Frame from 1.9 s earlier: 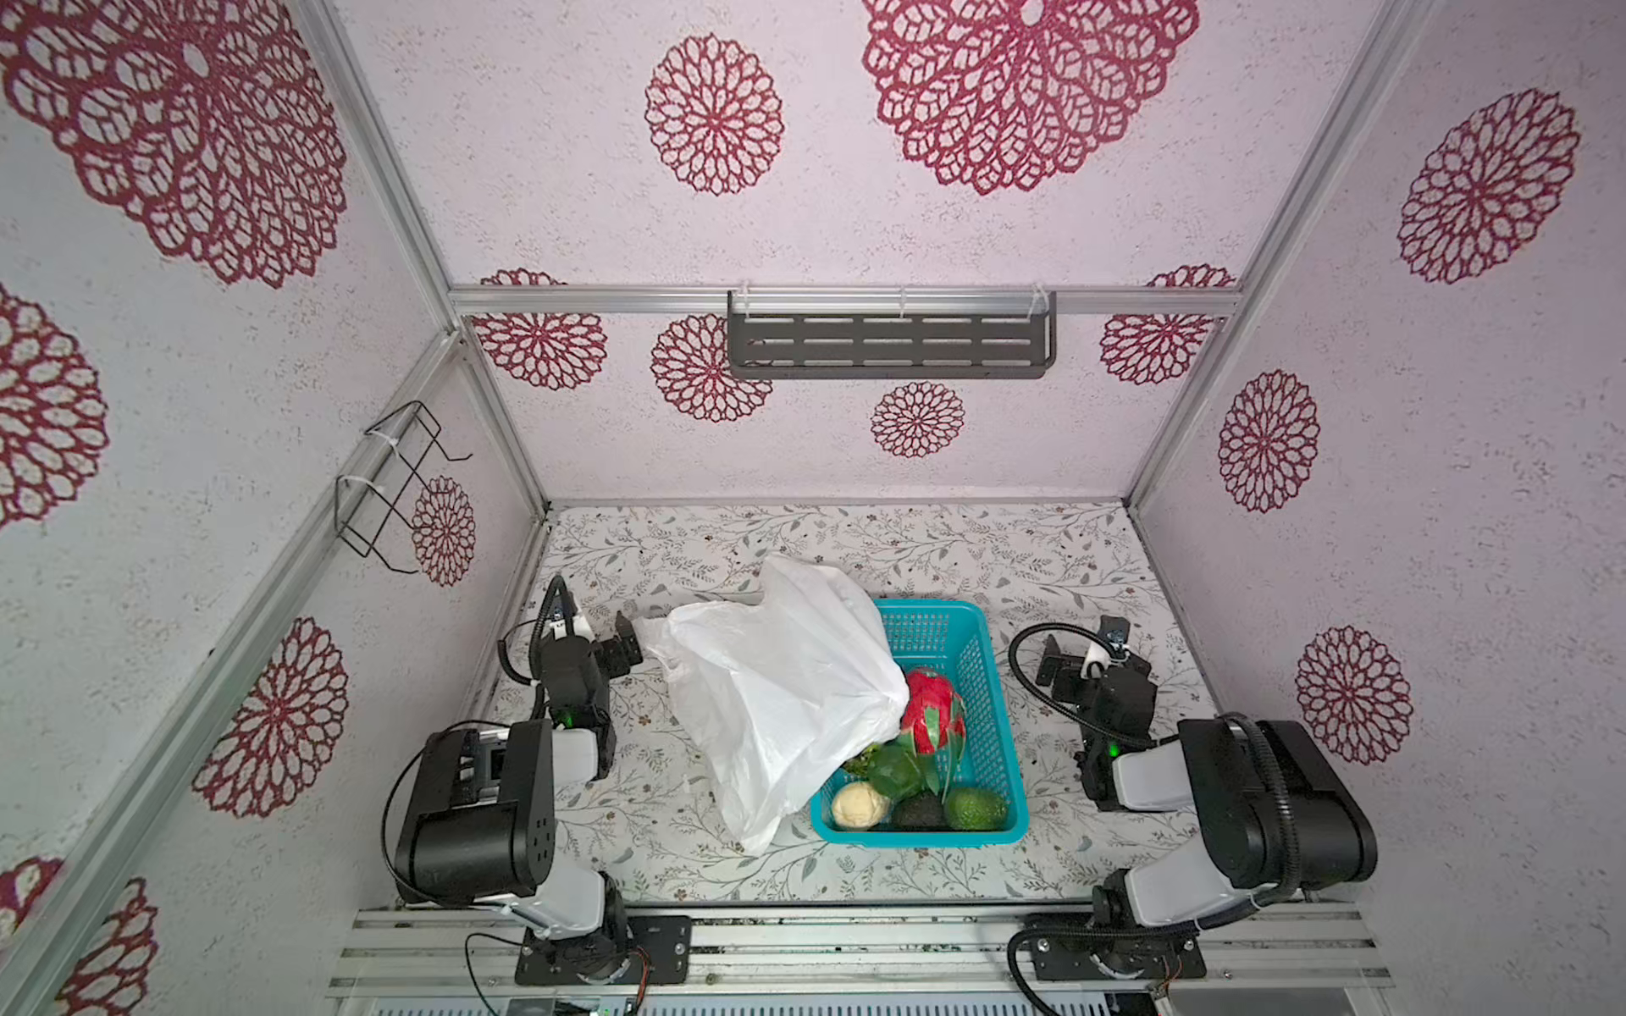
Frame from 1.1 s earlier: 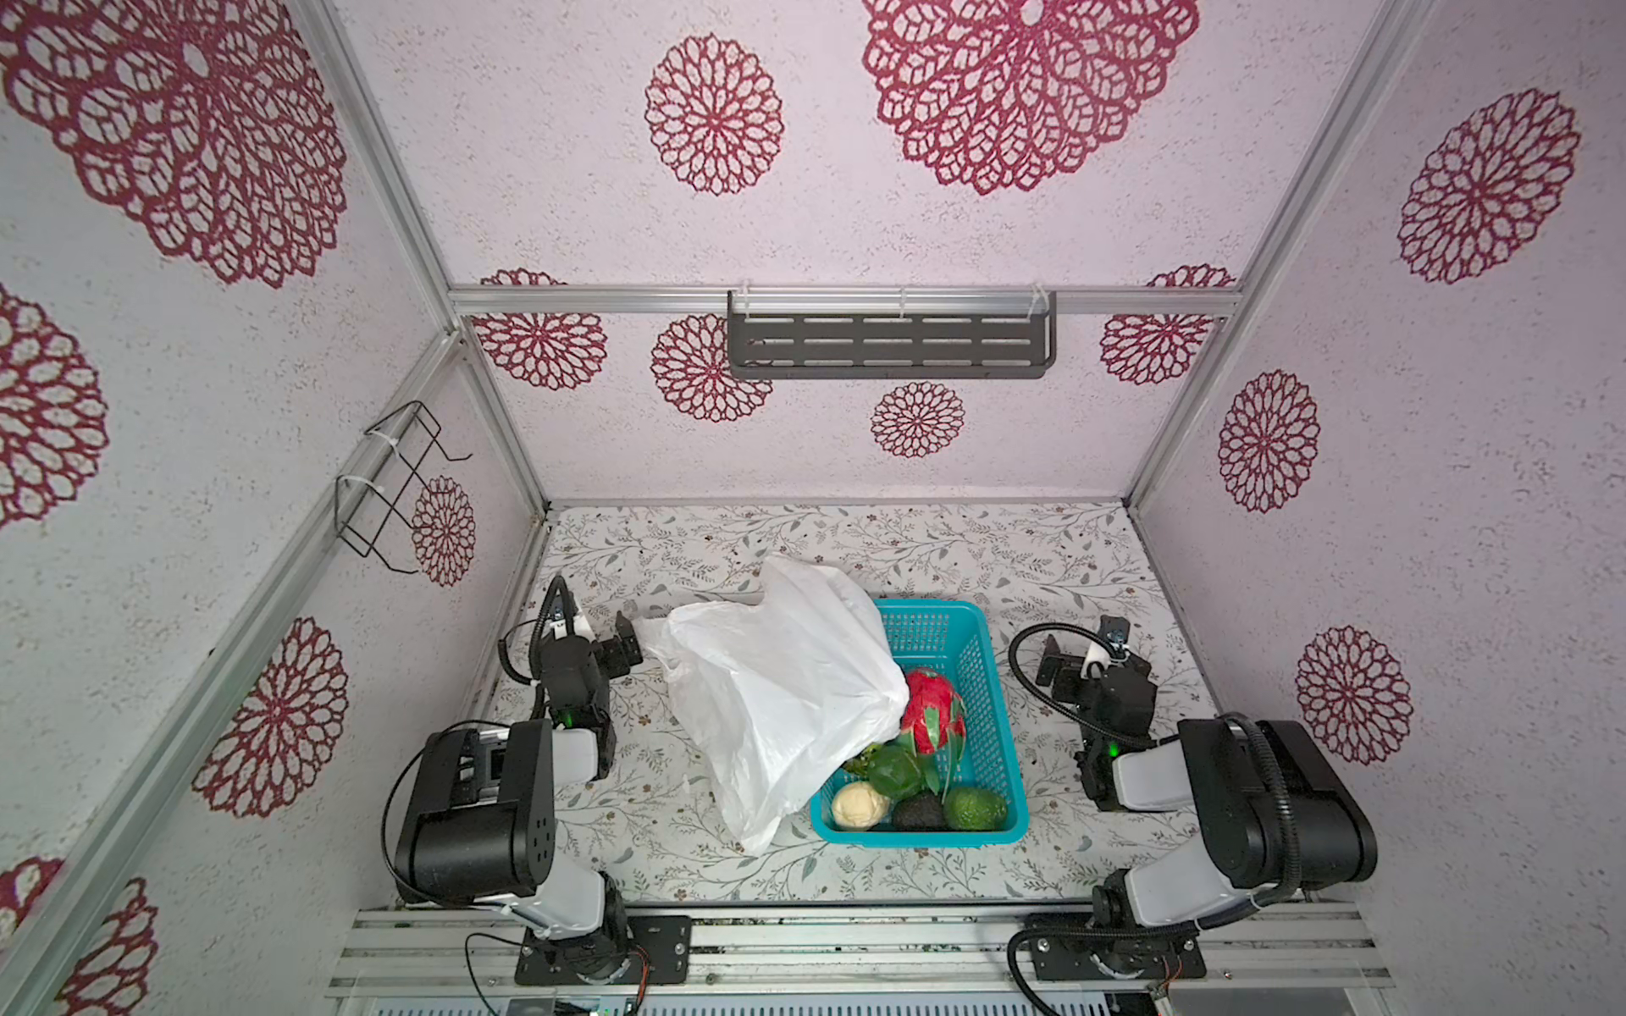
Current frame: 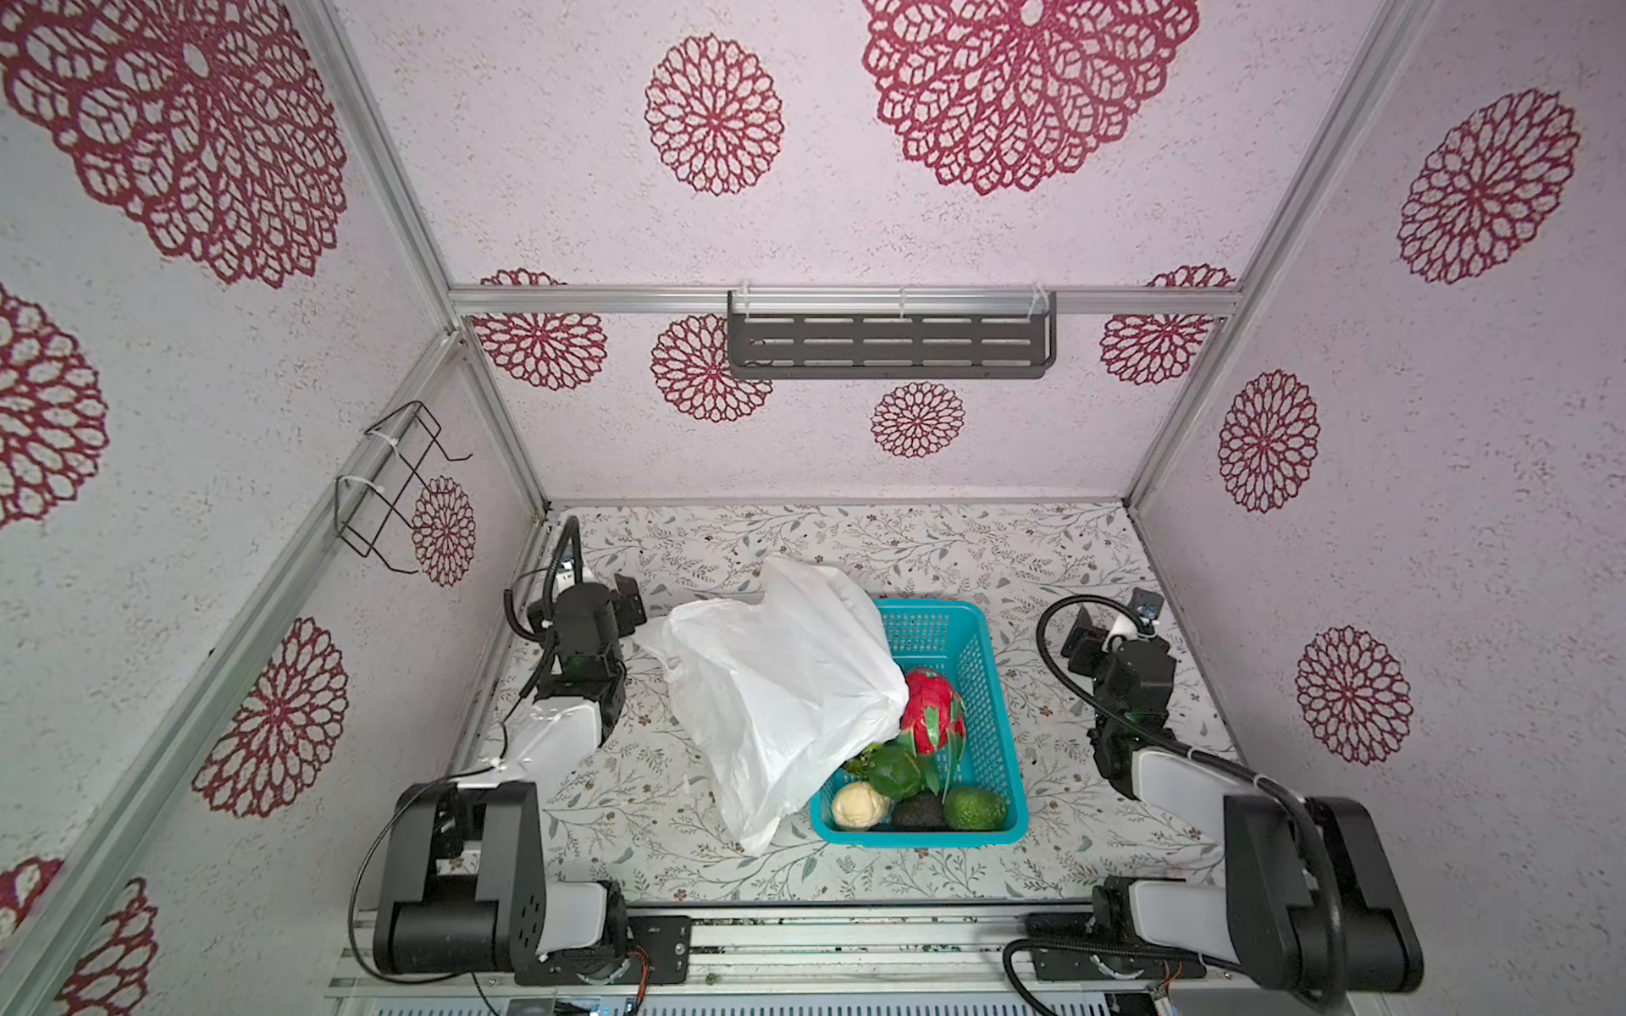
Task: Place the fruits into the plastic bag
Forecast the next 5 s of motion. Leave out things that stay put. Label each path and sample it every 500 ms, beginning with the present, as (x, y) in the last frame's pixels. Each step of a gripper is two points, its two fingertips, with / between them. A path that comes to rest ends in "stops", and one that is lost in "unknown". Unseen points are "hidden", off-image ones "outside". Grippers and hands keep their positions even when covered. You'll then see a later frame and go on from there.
white plastic bag: (775, 691) (775, 691) (775, 691) (775, 691) (741, 626) (683, 534) (679, 628) (690, 650) (680, 652) (668, 648) (662, 646)
robot's left gripper: (548, 600)/(613, 581) (538, 617)/(577, 560) (623, 655)/(637, 593) (654, 659)/(662, 610) (648, 542)/(648, 541) (658, 365)/(659, 365) (809, 603)/(811, 603) (792, 550)/(793, 551) (782, 537)/(784, 537) (744, 513)/(746, 514) (733, 514)/(734, 514)
robot's right gripper: (1080, 612)/(1134, 626) (1035, 541)/(1087, 555) (998, 578)/(1051, 587) (998, 584)/(1051, 592) (1000, 586)/(1052, 594) (996, 570)/(1047, 577) (937, 577)/(982, 574) (864, 586)/(899, 577) (843, 600)/(879, 588) (893, 645)/(952, 636) (902, 705)/(962, 692)

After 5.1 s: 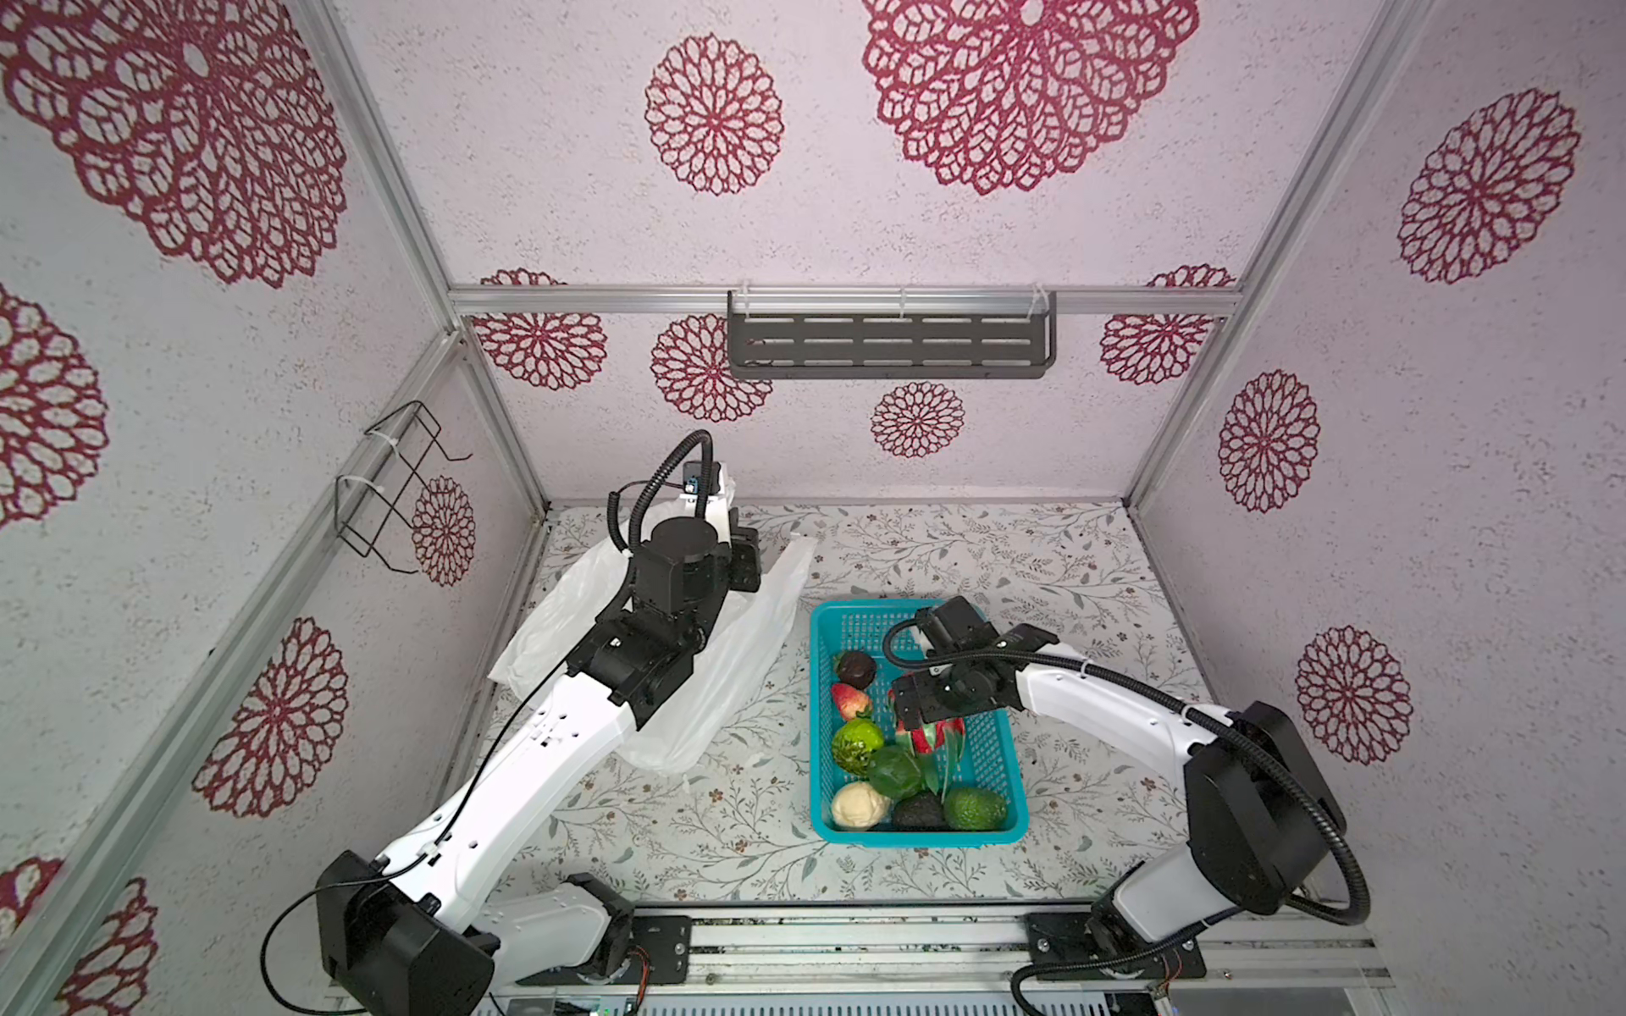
white plastic bag: (660, 645) (666, 648) (701, 632) (699, 630) (701, 626) (702, 619) (704, 617) (704, 613) (698, 610) (686, 612) (678, 624)
red dragon fruit: (930, 716) (922, 711) (902, 587) (848, 511) (829, 480) (816, 486) (828, 461) (826, 481) (808, 524) (782, 559) (771, 581)
robot's left gripper: (734, 514)/(736, 514) (745, 515)/(746, 515) (743, 513)/(745, 514) (754, 521)/(755, 522) (761, 515)/(762, 516) (767, 507)/(769, 508) (770, 514)/(772, 514) (774, 505)/(775, 506) (766, 499)/(767, 499) (784, 489)/(785, 490) (757, 509)/(759, 509)
robot's right gripper: (899, 712)/(958, 698) (897, 719)/(949, 703) (882, 606)/(929, 594) (826, 540)/(866, 516) (803, 497)/(845, 484) (782, 516)/(824, 498) (802, 484)/(850, 463) (795, 483)/(842, 471) (785, 558)/(827, 541) (747, 594)/(776, 564) (761, 602)/(786, 574)

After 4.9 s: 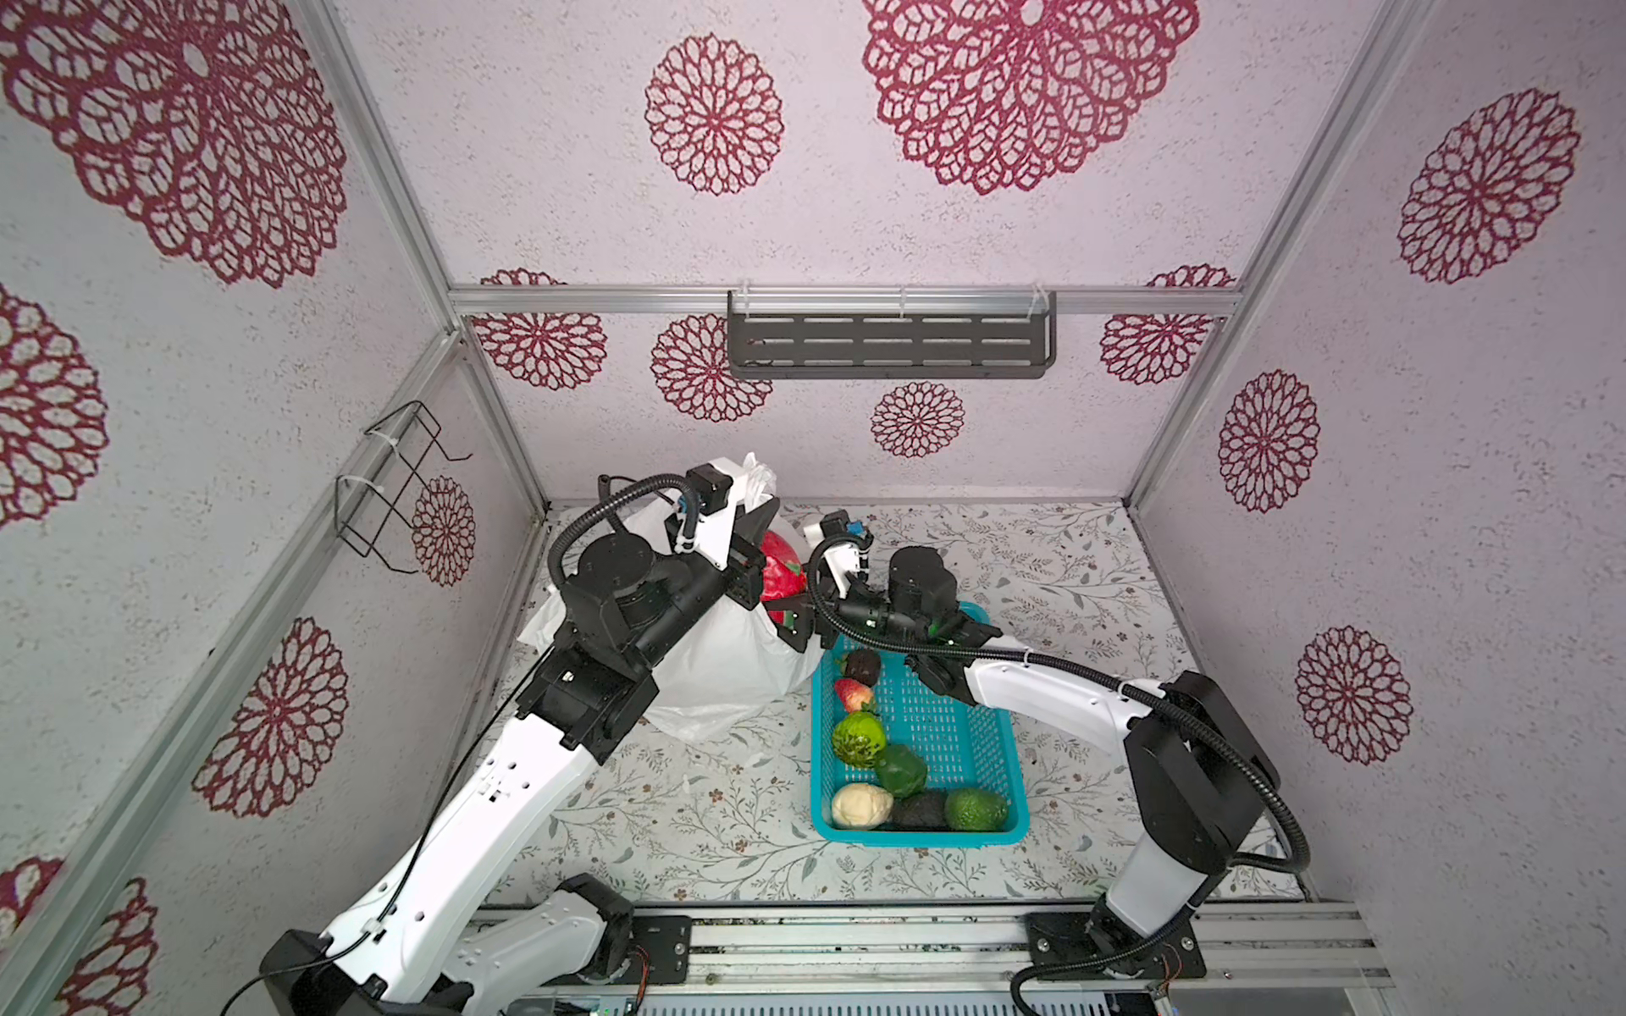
white plastic bag: (678, 620) (676, 637) (686, 639) (709, 644) stops
red dragon fruit: (772, 574) (767, 601) hidden hidden hidden (744, 663) stops
dark green round fruit: (899, 770) (899, 770) (899, 770) (901, 770) (902, 770) (902, 770) (902, 770) (902, 770) (902, 770) (872, 693) (800, 617)
robot's left gripper: (773, 501)/(775, 502) (753, 521)/(754, 522) (763, 537)/(764, 538) (732, 542)/(734, 542) (716, 538)/(717, 538) (701, 537)/(702, 537) stops
robot's right gripper: (751, 606)/(775, 576) (754, 629)/(780, 599) (719, 641)/(746, 617) (726, 686)/(761, 660) (722, 645)/(760, 609) (789, 577)/(840, 545) (871, 698)/(918, 666) (885, 778)/(921, 746) (886, 784)/(927, 750) (885, 764)/(923, 734) (788, 571)/(828, 541)

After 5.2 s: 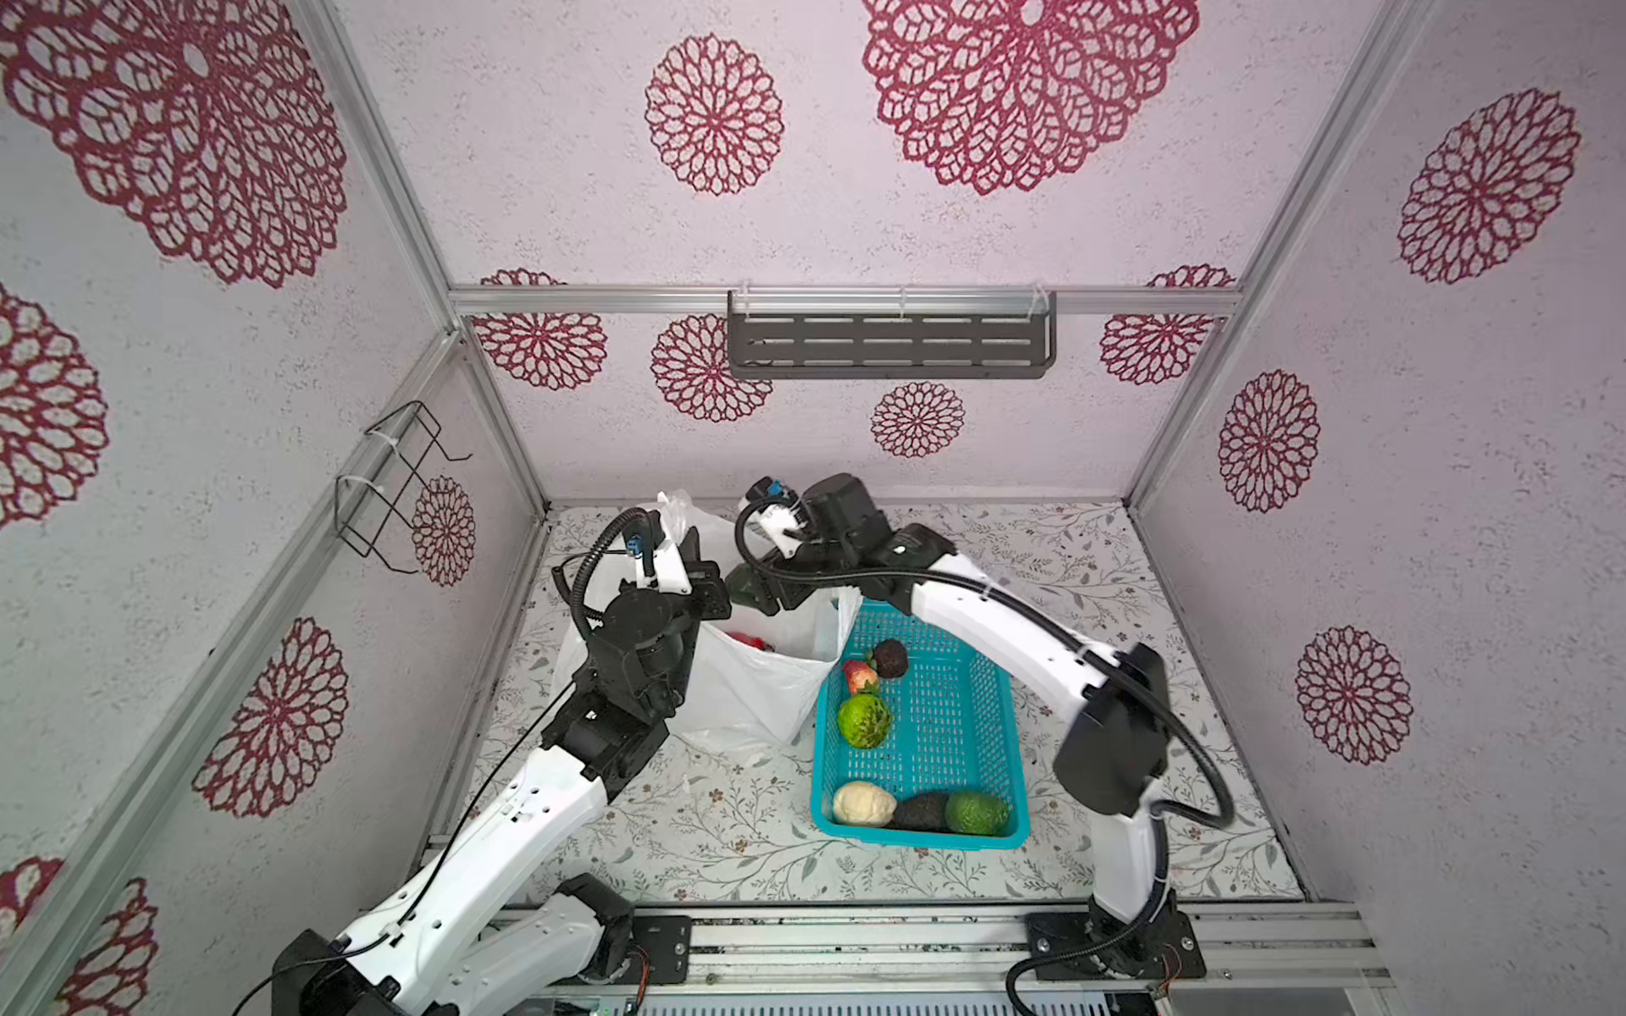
green avocado: (976, 813) (976, 813) (976, 813) (976, 813) (976, 813) (986, 813) (968, 772) (813, 605) (771, 611) (762, 640) hidden
robot's right gripper: (730, 591)/(764, 563) (711, 690)/(740, 661) (732, 656)/(769, 614) (850, 604)/(904, 568) (912, 774)/(964, 739) (943, 830)/(988, 803) (941, 780)/(969, 765) (793, 574)/(818, 560) (704, 681)/(726, 671) (723, 647)/(760, 619) (870, 574)/(927, 554)

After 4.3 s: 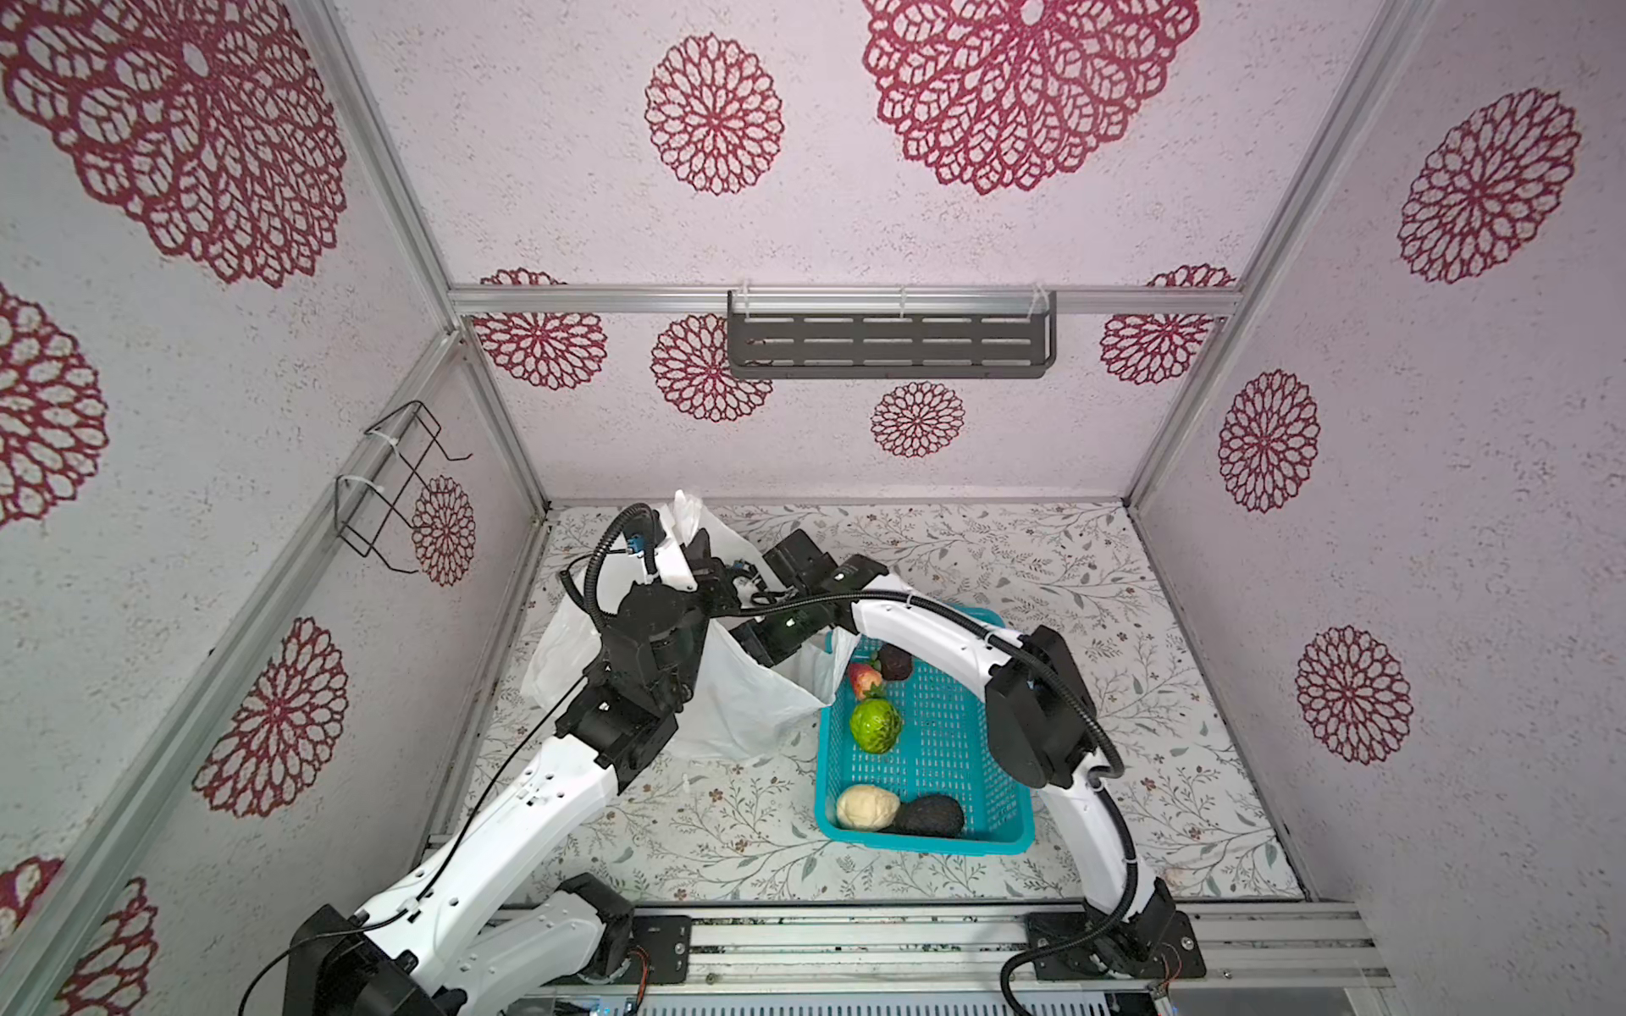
light green custard apple: (874, 726) (874, 726) (874, 726) (875, 726) (884, 717) (864, 641) (791, 582) (749, 638) hidden hidden hidden
red strawberry: (866, 681) (866, 681) (866, 681) (866, 681) (866, 680) (869, 694) (874, 721) stops
robot's right gripper: (705, 680)/(736, 662) (797, 571)/(846, 540) (873, 685)/(925, 662) (856, 734)/(900, 705) (860, 740)/(895, 716) (884, 647)/(927, 627) (722, 598)/(753, 576) (697, 679)/(721, 661) (716, 659)/(746, 626) (865, 592)/(918, 564) (866, 704)/(912, 684)

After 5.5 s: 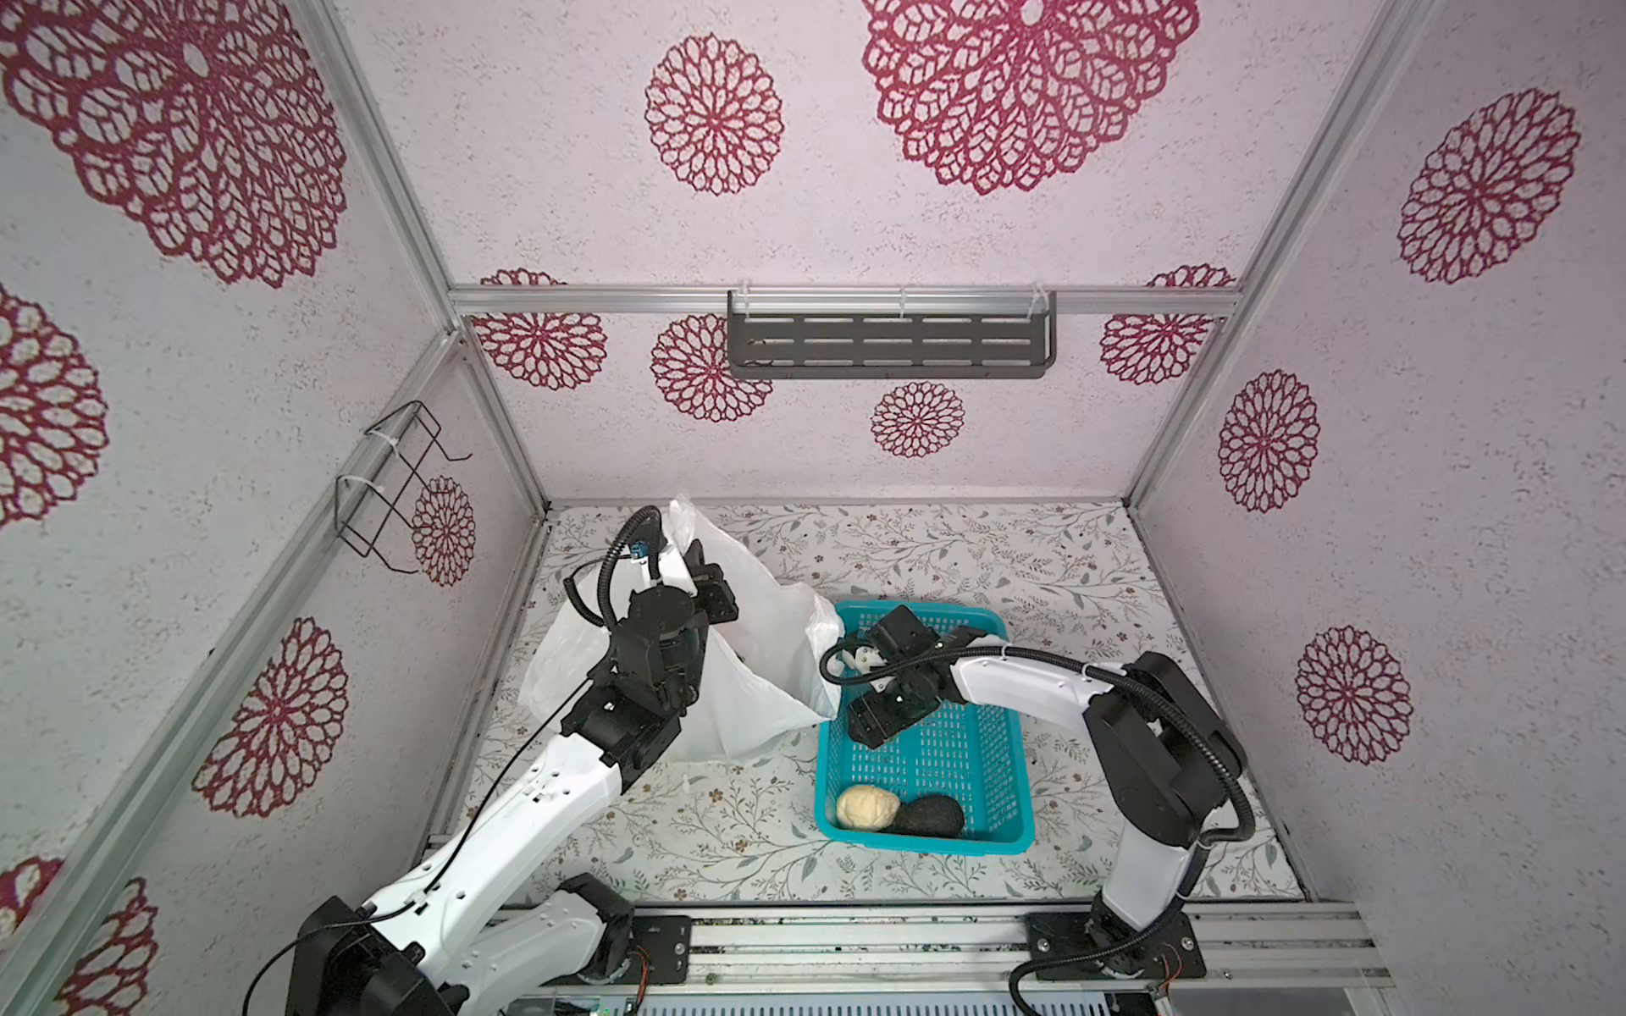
red strawberry: (869, 724) (882, 696) (773, 608) (747, 645) (750, 666) (752, 678) stops
dark purple mangosteen: hidden hidden (892, 660) (892, 660) (892, 660) (892, 660) (892, 651) (892, 628) (855, 581) (763, 627) hidden
robot's right gripper: (853, 736)/(891, 713) (875, 707)/(900, 694) (789, 565)/(814, 552) (702, 665)/(737, 652) (741, 613)/(775, 587) (878, 614)/(928, 606) (875, 668)/(917, 664) (876, 657)/(902, 654) (857, 563)/(884, 556) (711, 646)/(726, 635) (716, 660)/(738, 641)

